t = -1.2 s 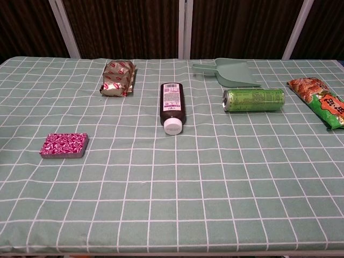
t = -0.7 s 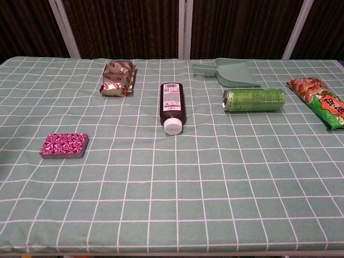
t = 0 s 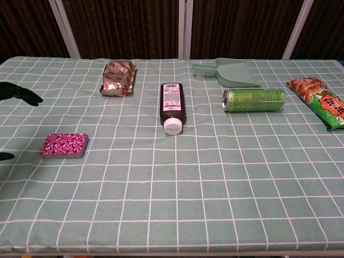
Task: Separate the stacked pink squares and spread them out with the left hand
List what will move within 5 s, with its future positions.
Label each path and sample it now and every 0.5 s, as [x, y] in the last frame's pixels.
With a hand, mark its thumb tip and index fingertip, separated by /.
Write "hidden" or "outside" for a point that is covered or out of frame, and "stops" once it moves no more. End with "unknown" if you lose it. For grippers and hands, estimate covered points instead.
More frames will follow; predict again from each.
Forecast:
pink patterned card: [64, 144] [64, 144] [64, 144] [64, 144] [64, 144] [64, 144] [64, 143] [62, 136] [48, 112] [42, 119] [42, 121]
left robot hand: [13, 156]/[37, 105] [47, 161]/[67, 118] [54, 161]/[70, 122] [59, 160]/[72, 126] [61, 158]/[70, 131] [62, 157]/[69, 133] [63, 155]/[68, 133] [61, 148]/[65, 126] [49, 124]/[51, 103] [42, 122]/[47, 93] [46, 139]/[57, 105]

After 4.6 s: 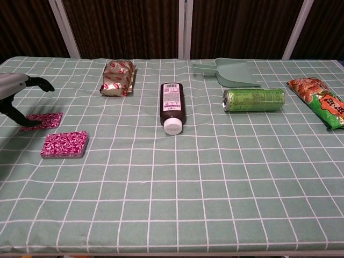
pile of pink patterned cards: [64, 145] [64, 145] [64, 145] [64, 145] [64, 145] [64, 144] [64, 142] [46, 139] [19, 141] [15, 160] [17, 156]
left robot hand: [41, 123]/[47, 91] [48, 143]/[60, 108] [54, 158]/[68, 122] [60, 162]/[71, 129] [64, 159]/[71, 132] [65, 157]/[69, 133] [66, 155]/[67, 133] [47, 152]/[49, 129] [18, 152]/[22, 125] [0, 160]/[10, 118] [0, 142]/[0, 92]

